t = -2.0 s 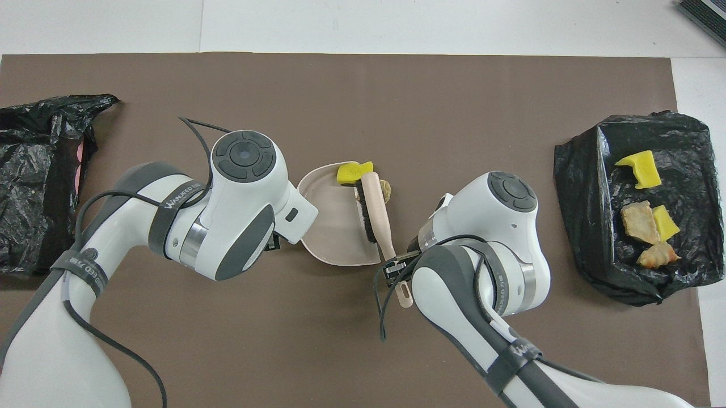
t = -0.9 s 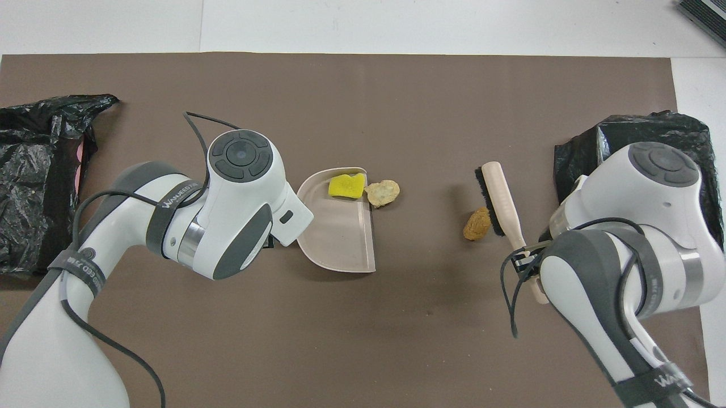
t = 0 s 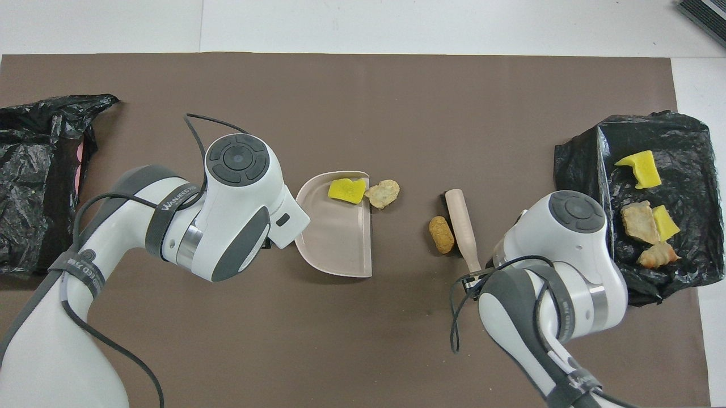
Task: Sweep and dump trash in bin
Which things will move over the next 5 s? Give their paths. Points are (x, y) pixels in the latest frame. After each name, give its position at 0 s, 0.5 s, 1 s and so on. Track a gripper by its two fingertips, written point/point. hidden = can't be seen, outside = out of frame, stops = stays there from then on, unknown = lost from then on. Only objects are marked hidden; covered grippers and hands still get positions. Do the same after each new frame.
pale pink dustpan: (319, 223) (316, 226) (315, 226) (311, 226) (309, 224) (305, 221) (297, 220) (291, 219) (192, 194) (89, 181) (42, 185)
beige hand brush: (471, 252) (403, 258) (361, 259) (409, 234) (408, 226) (354, 243) (391, 260) (396, 278) (364, 326) (359, 334) (359, 335)
yellow sponge piece: (347, 190) (340, 190) (332, 192) (328, 192) (321, 192) (305, 195) (298, 194) (294, 193) (189, 168) (87, 156) hidden
pale pastry piece: (382, 194) (380, 191) (374, 193) (371, 196) (360, 196) (324, 200) (327, 204) (327, 203) (226, 178) (127, 163) hidden
brown nugget: (441, 235) (373, 242) (321, 233) (320, 223) (315, 225) (305, 227) (297, 225) (292, 223) (189, 201) (89, 192) hidden
robot's left gripper: (269, 226)/(269, 212) (267, 229)/(268, 215) (266, 229)/(267, 215) (262, 231)/(262, 217) (259, 230)/(258, 216) (256, 229)/(255, 216) (249, 227)/(248, 213) (213, 212)/(213, 198) (116, 203)/(115, 187) outside outside
robot's right gripper: (475, 294)/(464, 297) (419, 302)/(408, 305) (369, 307)/(358, 308) (435, 276)/(423, 279) (420, 277)/(409, 280) (355, 296)/(343, 297) (415, 310)/(401, 312) (394, 363)/(380, 364) (367, 382)/(355, 382) (367, 384)/(355, 385) (379, 372)/(341, 374)

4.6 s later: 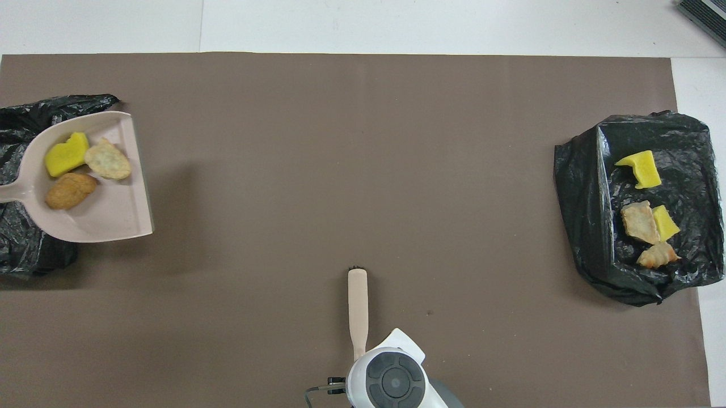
pale pink dustpan: (69, 179) (36, 186) (2, 193) hidden hidden hidden (59, 141) (99, 139) (171, 137) (268, 136) (334, 144)
yellow sponge piece: (67, 154) hidden hidden hidden (3, 178) (2, 179) (1, 179) hidden hidden (1, 179) (1, 179)
pale pastry piece: (108, 160) hidden hidden hidden (32, 171) (32, 171) hidden hidden hidden hidden (32, 171)
brown nugget: (70, 190) hidden hidden hidden (24, 233) (25, 229) (26, 227) (26, 227) (26, 227) hidden (26, 227)
robot's left gripper: outside outside outside outside outside outside outside (59, 174)/(50, 160) (175, 183)/(161, 174) (269, 189)/(254, 184) (332, 186)/(317, 184)
robot's right gripper: (368, 384)/(355, 384) (386, 363)/(343, 365) (461, 294)/(413, 293) (549, 226)/(496, 229) (626, 207)/(564, 204) outside/(680, 219) outside/(657, 228) stops

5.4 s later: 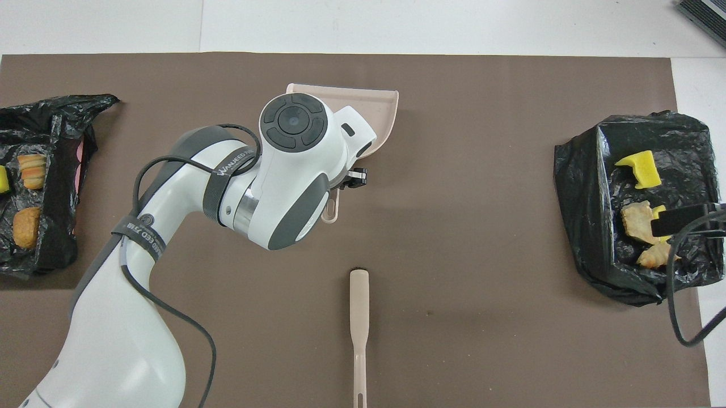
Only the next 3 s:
pale pink dustpan: (340, 143) (363, 148) stops
robot's left gripper: (356, 177)/(341, 176) (366, 183)/(352, 182) (363, 188)/(350, 186) (366, 183)/(334, 180) (316, 177)/(270, 178) (217, 174)/(162, 171) (119, 189)/(55, 180)

